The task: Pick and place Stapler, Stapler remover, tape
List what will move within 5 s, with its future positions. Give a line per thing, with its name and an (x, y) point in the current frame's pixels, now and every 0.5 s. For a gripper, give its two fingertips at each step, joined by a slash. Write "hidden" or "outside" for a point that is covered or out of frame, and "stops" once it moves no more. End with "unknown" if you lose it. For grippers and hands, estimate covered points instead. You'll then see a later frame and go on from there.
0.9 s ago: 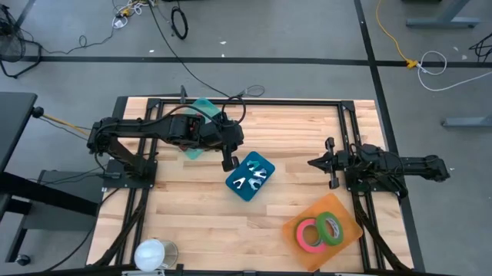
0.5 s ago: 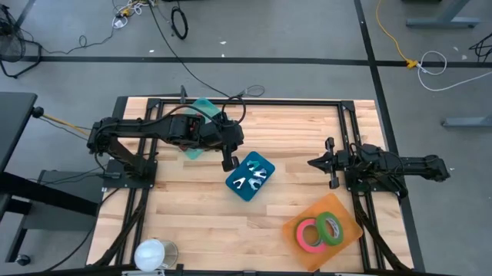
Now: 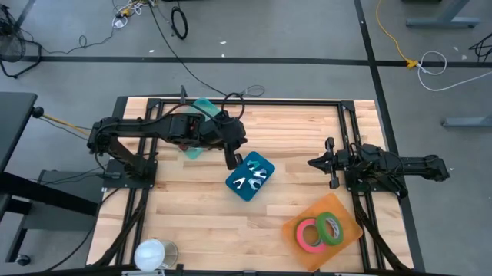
robot's left gripper: (245, 140)/(246, 141) (256, 158)/(256, 158) (253, 174)/(253, 174) (235, 178)/(235, 178) (217, 176)/(217, 176) (208, 175)/(208, 175) (204, 174)/(204, 174) (199, 174)/(199, 174) (196, 170)/(196, 170) (195, 169)/(195, 170) (193, 167)/(193, 168)

